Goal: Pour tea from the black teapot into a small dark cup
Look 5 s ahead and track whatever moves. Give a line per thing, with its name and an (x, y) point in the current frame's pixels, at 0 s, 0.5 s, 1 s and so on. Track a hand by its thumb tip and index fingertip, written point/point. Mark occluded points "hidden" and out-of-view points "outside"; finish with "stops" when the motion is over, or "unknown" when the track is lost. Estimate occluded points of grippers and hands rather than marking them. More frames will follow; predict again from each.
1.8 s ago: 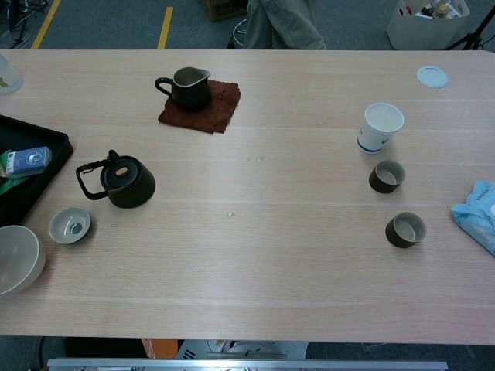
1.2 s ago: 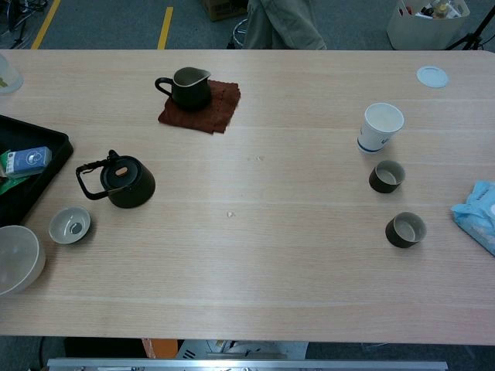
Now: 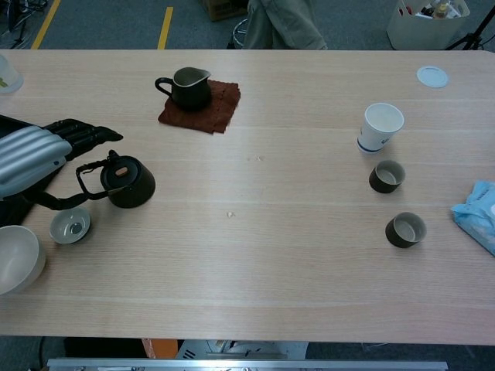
black teapot: (122, 180) (122, 180) (121, 177) (119, 167) (118, 156) (122, 152) (128, 151) (128, 151) (129, 152) (130, 157) (131, 163)
left robot hand: (86, 196)/(121, 138) (107, 198)/(141, 142) (105, 195)/(138, 144) (92, 177)/(123, 127) (86, 153)/(115, 105) (91, 142)/(119, 95) (92, 139)/(117, 100) (100, 132)/(106, 108) (131, 120)/(117, 110) (148, 116)/(131, 117) (150, 123)/(135, 122)

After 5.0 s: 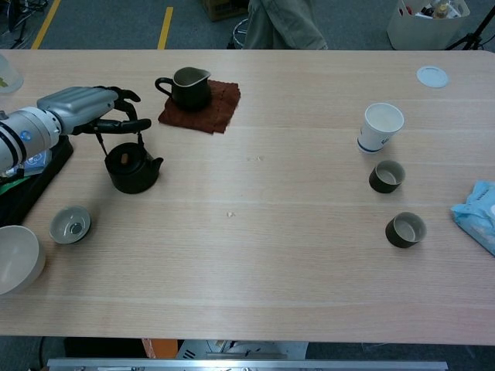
black teapot: (131, 163) (131, 167) (131, 168) (131, 169) (125, 170) (118, 174) (118, 174) (118, 174) (118, 175) (118, 178) (120, 181)
left robot hand: (150, 123)/(135, 122) (132, 149)/(120, 145) (133, 171)/(122, 160) (132, 190)/(123, 175) (123, 194)/(115, 178) (113, 197)/(107, 182) (114, 205)/(108, 187) (112, 215)/(105, 194) (115, 220)/(103, 203) (122, 217)/(101, 206) (131, 198)/(102, 199)

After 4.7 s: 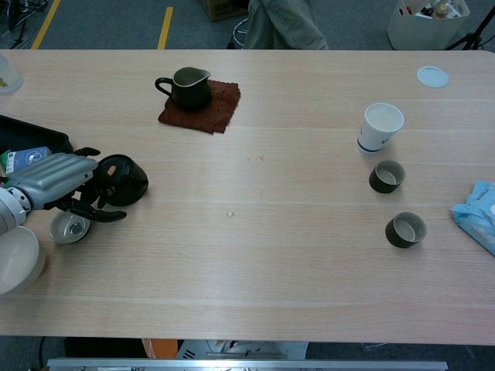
black teapot: (119, 179) (121, 182) (120, 183) (106, 151) (98, 135) (95, 131) (88, 129) (83, 127) (76, 127) (79, 133) (78, 138)
left robot hand: (125, 214)/(101, 206) (135, 188)/(103, 195) (136, 175)/(104, 176) (128, 132)/(99, 139) (107, 100)/(88, 120) (104, 97)/(83, 117) (103, 104)/(82, 117) (100, 105)/(78, 116) (94, 105)/(72, 117) (97, 112)/(75, 122) (97, 118)/(75, 128)
right robot hand: outside outside outside outside outside outside outside outside (476, 178)/(437, 114) (466, 220)/(427, 167) (450, 243)/(412, 199)

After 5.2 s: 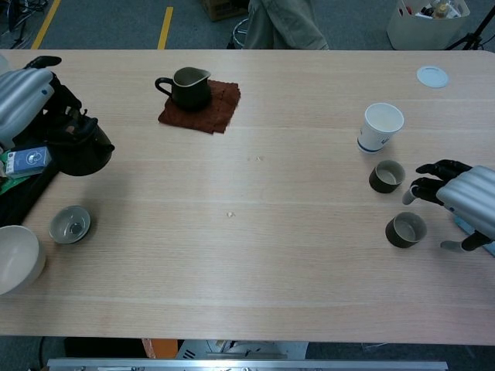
black teapot: (77, 140) (73, 141) (73, 141) (70, 140) (69, 137) (67, 132) (62, 129) (61, 130) (58, 131) stops
small dark cup: (406, 230) (406, 230) (408, 232) (398, 230) (344, 196) (288, 182) (252, 180) (236, 176) (234, 180) stops
left robot hand: (96, 119)/(73, 129) (93, 120)/(70, 130) (91, 121)/(69, 130) (88, 121)/(66, 128) (87, 117)/(65, 124) (86, 111)/(62, 118) (82, 108)/(58, 115) (81, 109)/(57, 117) (79, 110)/(55, 117) (78, 113)/(54, 120) (80, 114)/(55, 121)
right robot hand: (442, 245)/(405, 202) (430, 247)/(395, 210) (425, 246)/(397, 216) (412, 242)/(388, 213) (359, 209)/(334, 177) (302, 193)/(278, 164) (265, 191)/(241, 164) (249, 185)/(226, 161) (247, 187)/(224, 166) stops

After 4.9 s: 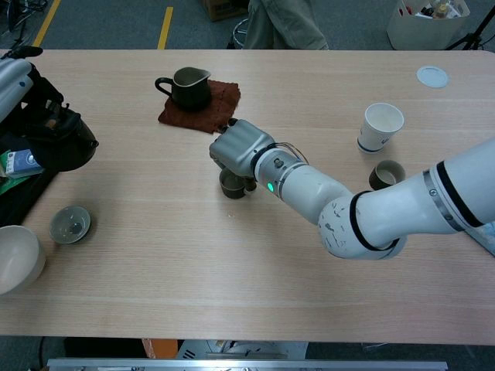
black teapot: (58, 134) (59, 135) (66, 135) (86, 136) (113, 136) (146, 139) (168, 145) (181, 143) (187, 141) (189, 142) (191, 144)
left robot hand: (80, 114)/(55, 121) (80, 114)/(56, 122) (87, 115)/(63, 122) (106, 115)/(83, 124) (134, 114)/(111, 124) (168, 119)/(146, 127) (192, 128)/(171, 132) (207, 129)/(186, 130) (214, 129)/(195, 129) (219, 134)/(200, 131) (222, 136)/(203, 134)
right robot hand: (247, 189)/(224, 169) (248, 188)/(221, 164) (266, 169)/(224, 130) (338, 114)/(303, 68) (422, 98)/(392, 46) (464, 92)/(437, 35) (482, 94)/(458, 38) (491, 97)/(468, 42) (493, 99)/(473, 43) (493, 100)/(479, 45) (493, 101)/(481, 46)

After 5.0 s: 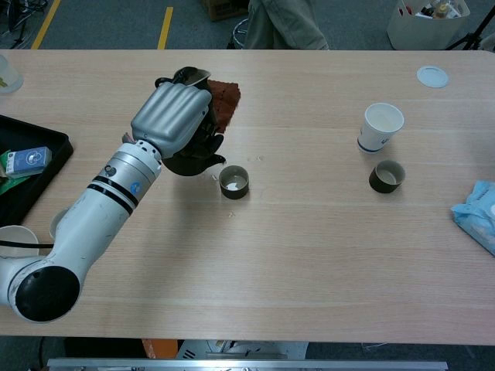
black teapot: (191, 144) (192, 146) (190, 145) (190, 143) (196, 150) (198, 148) (164, 151) (147, 161) (142, 168) stops
left robot hand: (222, 136)/(203, 134) (224, 140)/(205, 138) (223, 138)/(204, 136) (222, 138)/(204, 135) (227, 141)/(207, 140) (223, 129)/(203, 132) (183, 132)/(162, 137) (165, 143)/(145, 146) (158, 149)/(140, 151) (154, 151)/(142, 152) (157, 146)/(146, 151)

